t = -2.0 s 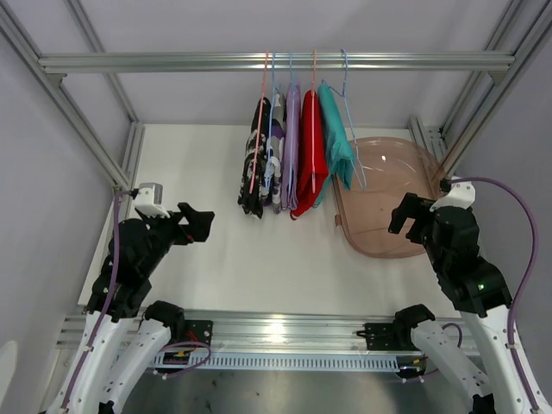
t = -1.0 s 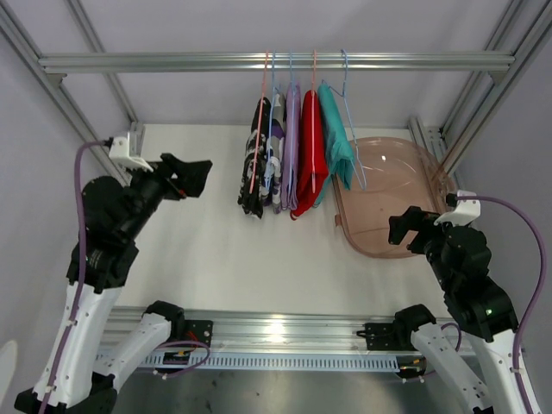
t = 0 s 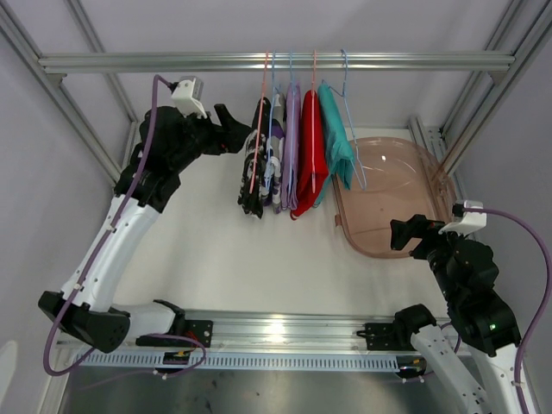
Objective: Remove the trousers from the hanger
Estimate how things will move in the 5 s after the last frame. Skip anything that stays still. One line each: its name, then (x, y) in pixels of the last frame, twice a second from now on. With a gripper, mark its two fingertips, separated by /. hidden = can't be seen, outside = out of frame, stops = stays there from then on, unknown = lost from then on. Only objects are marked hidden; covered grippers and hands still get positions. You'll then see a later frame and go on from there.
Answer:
black and white patterned trousers: (254, 160) (254, 160) (254, 160) (253, 160) (249, 157) (231, 156) (228, 158) (243, 155) (240, 153) (238, 152) (229, 170)
pink wire hanger: (260, 125) (259, 125) (258, 125) (251, 123) (243, 121) (221, 121) (217, 124) (225, 122) (224, 118) (222, 115) (211, 142)
robot's left gripper: (224, 128)/(250, 128) (233, 123)/(259, 125) (243, 130)/(269, 132) (258, 126)/(258, 126) (253, 126)/(253, 126) (223, 126)/(223, 126) (225, 133)/(229, 131) (244, 128)/(244, 128) (245, 115)/(245, 115) (234, 115)/(234, 115) (219, 147)/(219, 147)

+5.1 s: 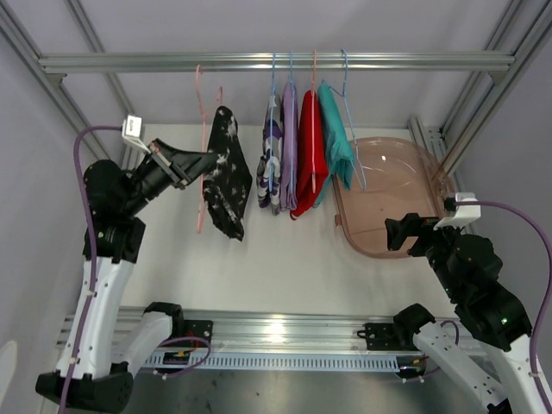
black and white patterned trousers: (227, 174) (215, 203) (208, 213) (205, 211) (203, 210) (202, 211) (203, 212) (203, 212) (202, 210) (202, 206) (203, 204)
pink wire hanger: (208, 149) (195, 176) (187, 180) (178, 178) stops
robot's left gripper: (216, 153)/(216, 153) (199, 183)/(199, 183) (195, 178)/(195, 178) (179, 173)/(179, 173) (176, 176)/(176, 176) (176, 177)/(176, 177) (176, 176)/(176, 176) (177, 177)/(177, 177) stops
robot's right gripper: (387, 219)/(421, 218) (351, 203)/(379, 191) (274, 175)/(300, 148) (212, 227)/(235, 196) (207, 238)/(228, 210) (197, 237)/(217, 211) (189, 224)/(208, 200) (186, 233)/(204, 208) (186, 222)/(206, 201) (187, 207)/(199, 195) (197, 194)/(197, 193)

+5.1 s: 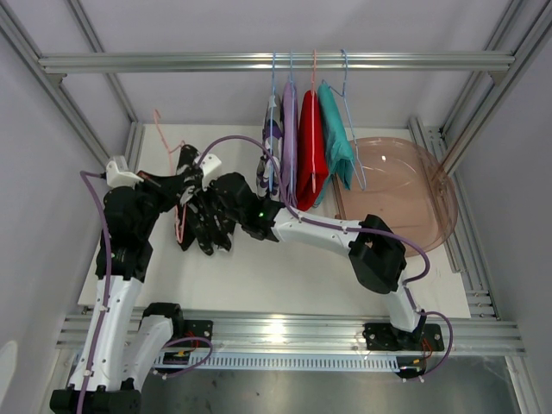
black and white patterned trousers: (204, 204) (206, 203) (209, 202) (222, 179) (253, 168) (303, 173) (352, 177) (398, 184) (437, 194) (428, 198) (409, 198)
pink wire hanger: (175, 176) (177, 177) (179, 179) (183, 178) (187, 178) (189, 178) (190, 178) (193, 178) (197, 178) stops
robot's left gripper: (181, 176)/(181, 176) (181, 177)/(181, 177) (179, 181)/(179, 181) (183, 182)/(183, 182) (184, 182)/(184, 182) (186, 182)/(186, 182) (188, 182)/(188, 182) (190, 182)/(190, 182) (192, 183)/(192, 183) stops
robot's right gripper: (197, 194)/(198, 193) (202, 192)/(203, 191) (205, 186)/(206, 184) (206, 119)/(208, 118) (238, 149)/(240, 147) (309, 173)/(312, 171) (387, 148)/(389, 147) (465, 123)/(468, 123) (488, 148)/(491, 148) (459, 157)/(461, 157) (432, 159)/(433, 159)

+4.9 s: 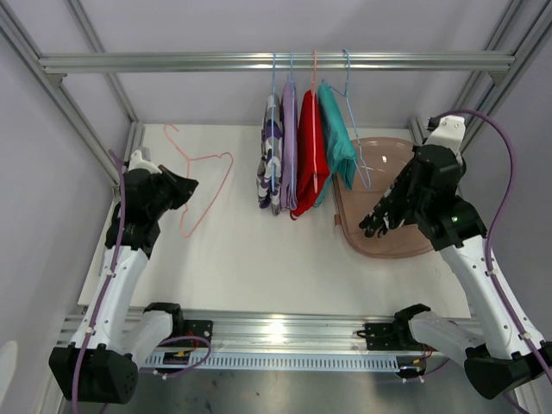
black and white patterned trousers: (409, 197) (408, 210) (405, 199) (401, 187) (394, 180) stops
pink wire hanger: (199, 178) (201, 178) (202, 177) (203, 177) (205, 177) (206, 177) (207, 175) (193, 163) (177, 141) (178, 120) (186, 115)
robot's left gripper: (196, 182)/(196, 182) (198, 183)/(198, 183) (198, 182)/(198, 182) (200, 181)/(200, 181) (201, 181)/(201, 181) (202, 182)/(202, 182) (203, 181)/(203, 181) (202, 173)/(202, 173) (168, 149)/(168, 149) (179, 124)/(179, 124) (188, 120)/(188, 120)
robot's right gripper: (433, 158)/(435, 158) (435, 177)/(437, 177) (426, 171)/(428, 172) (407, 155)/(408, 156) (378, 144)/(406, 155) (391, 157)/(418, 170) (386, 172)/(412, 185) (374, 167)/(402, 177) (364, 180)/(392, 188) (362, 184)/(390, 191) (357, 187)/(385, 193)

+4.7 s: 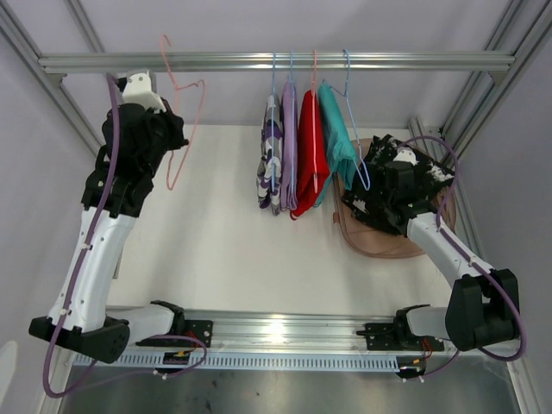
pink wire hanger: (182, 113) (189, 117) stops
robot's left gripper: (181, 119)/(181, 119) (191, 123)/(191, 123) (195, 130)/(195, 130) (182, 139)/(190, 138) (215, 129)/(225, 129) (262, 133)/(269, 133) (279, 136)/(285, 136) (289, 133)/(292, 132) (293, 133)/(293, 133) (294, 132)/(294, 132) (292, 122)/(292, 122)
robot's right gripper: (359, 187)/(387, 194) (355, 189)/(383, 195) (352, 190)/(379, 195) (349, 192)/(376, 197) (347, 193)/(374, 197) (347, 193)/(374, 197) stops

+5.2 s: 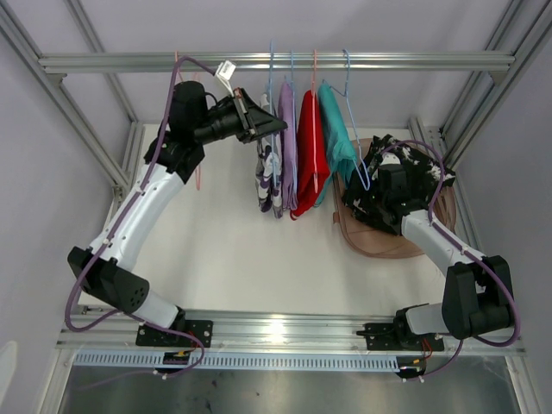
purple camouflage trousers: (269, 157) (250, 147) (237, 191) (252, 208) (244, 212) (236, 212) (227, 210) (221, 210) (217, 209) stops
blue wire hanger: (273, 116) (245, 122) (236, 168) (242, 179) (239, 185) (229, 185) (218, 187) (216, 188) stops
robot's left gripper: (287, 124)/(287, 124) (261, 133)/(261, 133) (246, 174)/(246, 174) (242, 182)/(242, 182) (236, 188)/(236, 188) (223, 187)/(223, 187) (214, 187)/(214, 187) stops
robot's right gripper: (344, 197)/(371, 201) (347, 200)/(374, 203) (356, 183)/(385, 187) (333, 180)/(368, 174) (285, 219)/(316, 196) (251, 231)/(279, 209) (230, 239)/(255, 218) (223, 224)/(250, 207) (232, 218)/(255, 206) (233, 212)/(238, 209) (238, 205)/(240, 204)

